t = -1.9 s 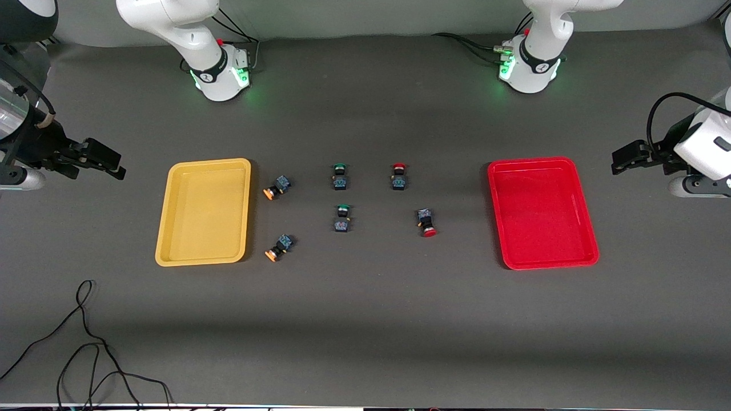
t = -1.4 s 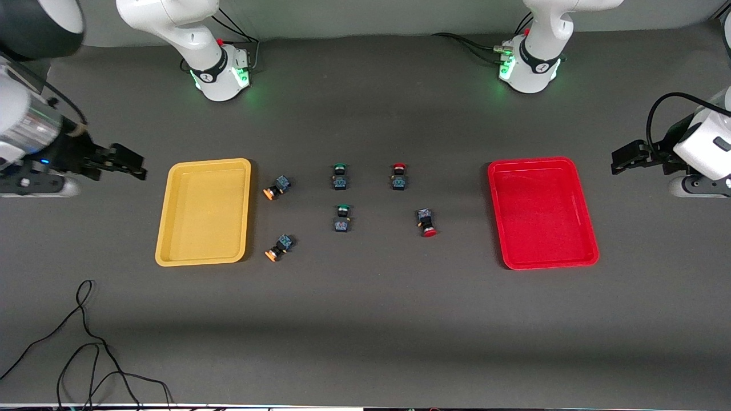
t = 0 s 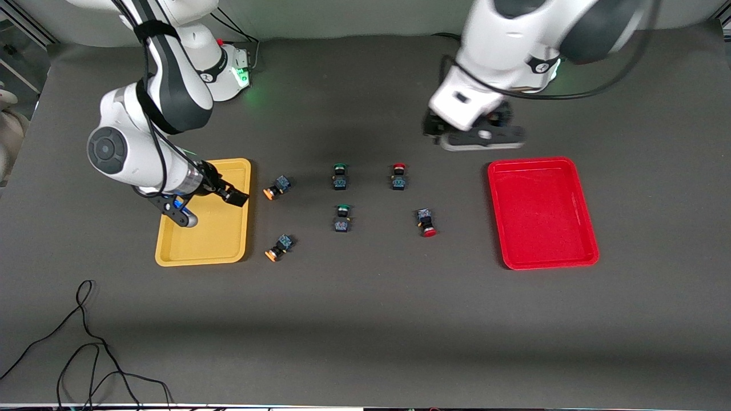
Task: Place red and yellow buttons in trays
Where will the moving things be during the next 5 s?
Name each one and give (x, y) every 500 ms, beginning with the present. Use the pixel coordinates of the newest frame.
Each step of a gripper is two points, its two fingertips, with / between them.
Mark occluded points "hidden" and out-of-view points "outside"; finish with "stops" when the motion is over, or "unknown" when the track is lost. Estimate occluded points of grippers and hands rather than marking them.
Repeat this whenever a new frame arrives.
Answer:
yellow push button: (276, 188) (276, 188) (276, 188) (276, 188) (276, 188) (276, 188) (276, 188) (274, 187) (252, 184) (221, 184) (199, 186)
red push button: (399, 177) hidden hidden hidden hidden hidden hidden (533, 205) (526, 215) (521, 221) (521, 221)
robot's left gripper: (438, 142)/(481, 140) (391, 148)/(428, 148) (384, 171)/(416, 171) (388, 181)/(417, 181) (386, 181)/(413, 181) (391, 183)/(403, 183) (424, 191)/(438, 189) (512, 205)/(527, 203) (515, 222)/(528, 221) (512, 224)/(541, 223) (494, 220)/(528, 215)
robot's right gripper: (221, 179)/(246, 198) (242, 180)/(263, 201) (265, 173)/(285, 193) (266, 176)/(285, 195) (266, 174)/(285, 194) (270, 175)/(289, 194) (275, 181)/(286, 192) (277, 184)/(285, 192) (256, 177)/(264, 186) (217, 181)/(225, 190) (194, 183)/(203, 191)

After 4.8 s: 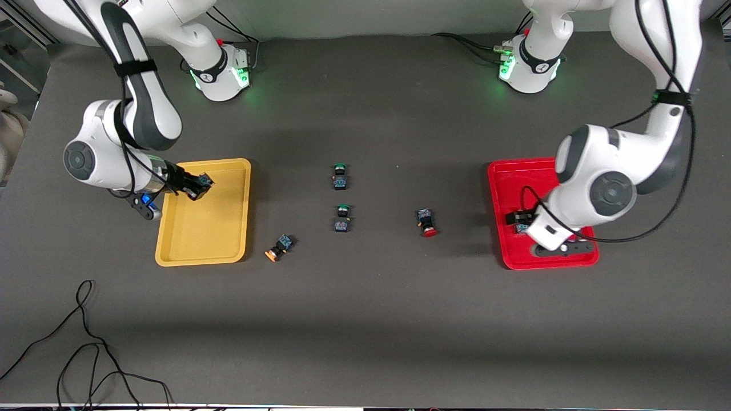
yellow push button: (279, 248) (279, 248) (279, 248) (279, 248) (279, 248) (279, 248) (279, 248) (277, 247) (253, 242) (219, 235) (219, 234)
red push button: (426, 223) hidden hidden hidden hidden (541, 212) stops
robot's left gripper: (513, 222)/(547, 218) (436, 218)/(468, 210) (406, 223)/(435, 216) (411, 225)/(430, 220) (424, 230)/(438, 226) (507, 211)/(523, 210) (543, 212)/(558, 214) (538, 211)/(552, 214) (551, 212)/(584, 216) (583, 191)/(623, 194) (610, 165)/(658, 168)
robot's right gripper: (199, 181)/(208, 189) (194, 188)/(203, 196) (195, 185)/(211, 199) (204, 203)/(225, 223) (254, 222)/(278, 243) (264, 235)/(283, 257) (275, 235)/(292, 257) (276, 238)/(287, 251) (264, 237)/(273, 248) (216, 229)/(226, 239) (213, 229)/(222, 237)

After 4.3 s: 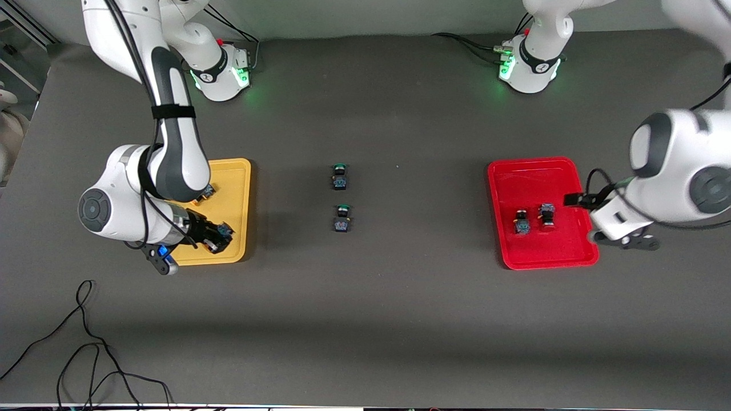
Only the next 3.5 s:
robot's left gripper: (570, 202)/(607, 206) (604, 169)/(649, 172) (603, 165)/(652, 169) (611, 162)/(659, 166) stops
robot's right gripper: (221, 230)/(230, 240) (213, 228)/(223, 236) (208, 227)/(225, 241) (190, 232)/(213, 251) (149, 216)/(182, 229) (123, 186)/(162, 190) (109, 177)/(152, 178) (84, 162)/(127, 164)

